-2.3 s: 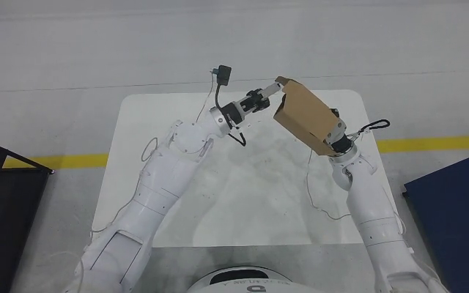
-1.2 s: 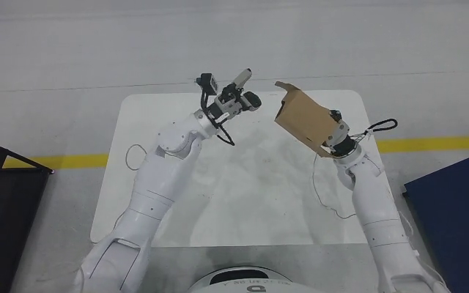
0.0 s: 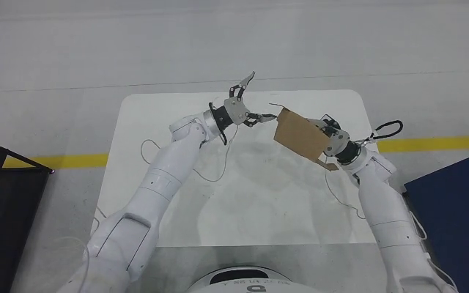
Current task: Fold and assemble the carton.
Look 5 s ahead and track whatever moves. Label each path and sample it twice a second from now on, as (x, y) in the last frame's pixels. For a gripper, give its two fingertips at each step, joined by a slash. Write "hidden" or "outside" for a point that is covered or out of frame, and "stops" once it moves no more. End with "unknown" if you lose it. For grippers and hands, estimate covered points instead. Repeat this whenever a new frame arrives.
brown cardboard carton: (302, 136) (302, 137) (303, 136) (300, 133) (300, 132) (304, 131) (309, 132) (311, 134) (311, 137) (310, 140) (312, 145)
robot's left gripper: (276, 118)/(253, 71) (285, 121)/(266, 78) (283, 113)/(273, 88) (282, 109)/(275, 91) (280, 101)/(279, 99) (286, 106)/(286, 106) (270, 100)/(263, 86) (286, 99)/(283, 88) (292, 111)/(290, 103) (295, 118)/(294, 112) (291, 117)/(290, 110)
robot's right gripper: (304, 118)/(304, 119) (304, 119)/(304, 120) (305, 118)/(305, 118) (303, 116)/(303, 116) (303, 115)/(303, 115) (304, 115)/(304, 116) (315, 112)/(315, 112) (318, 117)/(317, 117) (315, 120)/(315, 120) (315, 123)/(314, 123) (315, 126)/(315, 126)

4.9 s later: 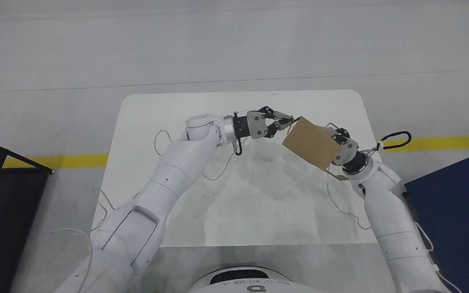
brown cardboard carton: (312, 144) (313, 148) (306, 154) (303, 160) (311, 162) (311, 160) (311, 155) (309, 144) (304, 138) (300, 136) (300, 136)
robot's left gripper: (294, 120)/(294, 115) (267, 137)/(270, 99) (266, 134)/(264, 80) (262, 171)/(275, 126) (252, 138)/(261, 111) (239, 122)/(258, 111) (240, 111)/(258, 121) (268, 118)/(269, 142) (262, 104)/(258, 125) (262, 102)/(256, 109) (263, 103)/(259, 108)
robot's right gripper: (315, 125)/(315, 126) (314, 128)/(314, 128) (306, 134)/(306, 134) (289, 151)/(289, 152) (319, 136)/(319, 137) (307, 139)/(307, 139) (318, 130)/(318, 130) (296, 127)/(296, 128) (294, 124)/(294, 124) (289, 122)/(290, 122) (289, 122)/(289, 122)

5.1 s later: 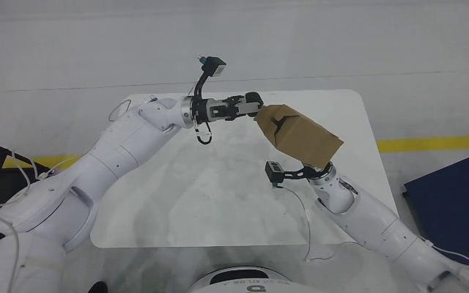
brown cardboard carton: (300, 136) (304, 135) (308, 135) (308, 137) (309, 139) (309, 140) (311, 140) (309, 140) stops
robot's left gripper: (263, 103)/(259, 108) (260, 101)/(251, 111) (263, 117)/(241, 103) (275, 124)/(264, 113) (283, 124)/(280, 119) (282, 122)/(280, 119) (268, 109)/(256, 103) (267, 115)/(263, 113) (274, 115)/(273, 114) (277, 119)/(277, 119) (280, 116)/(282, 117)
robot's right gripper: (289, 122)/(289, 122) (298, 115)/(298, 116) (296, 121)/(296, 121) (295, 123)/(295, 123) (293, 124)/(293, 125) (295, 123)/(295, 124) (296, 123)/(296, 123) (294, 124)/(294, 124) stops

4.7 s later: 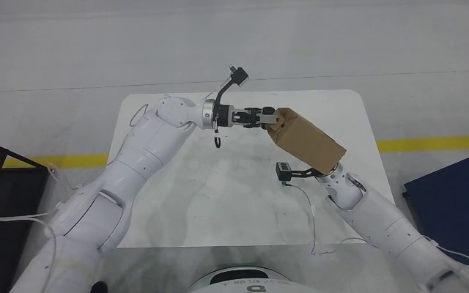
robot's left gripper: (278, 119)/(278, 120) (280, 118)/(282, 119) (286, 120)/(289, 122) (279, 119)/(285, 121) (257, 112)/(262, 113) (270, 113)/(275, 116) (279, 117)/(283, 121) stops

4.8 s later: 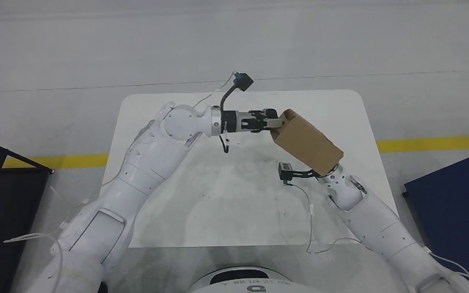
brown cardboard carton: (306, 143) (307, 143) (306, 143) (307, 143) (318, 138) (310, 135) (303, 138) (302, 157) (297, 164) (297, 156) (300, 156)
robot's left gripper: (278, 119)/(284, 123) (266, 113)/(273, 118) (269, 118)/(276, 122) (277, 122)/(285, 126) (254, 108)/(263, 112) (238, 97)/(238, 101) (234, 93)/(230, 98) stops
robot's right gripper: (293, 126)/(293, 126) (293, 126)/(293, 126) (293, 126)/(293, 127) (292, 128)/(292, 128) (306, 120)/(306, 121) (299, 120)/(299, 120) (296, 124)/(296, 124) (293, 149)/(293, 150) (288, 153)/(287, 154) (296, 149)/(296, 149) (314, 154)/(314, 154)

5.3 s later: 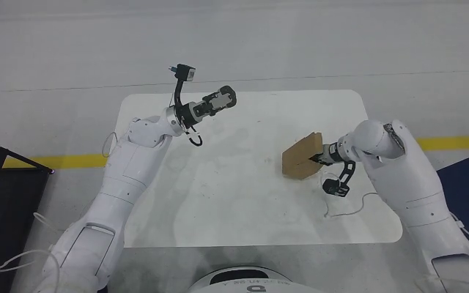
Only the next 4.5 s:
brown cardboard carton: (302, 157) (285, 164) (282, 166) stops
robot's right gripper: (312, 162)/(305, 160) (301, 169)/(293, 165) (296, 159)/(291, 156) (303, 158)/(294, 145) (302, 153)/(298, 128) (303, 152)/(299, 128) (360, 116)/(335, 115) (357, 111)/(328, 115) (343, 107)/(319, 132) (338, 111)/(329, 126)

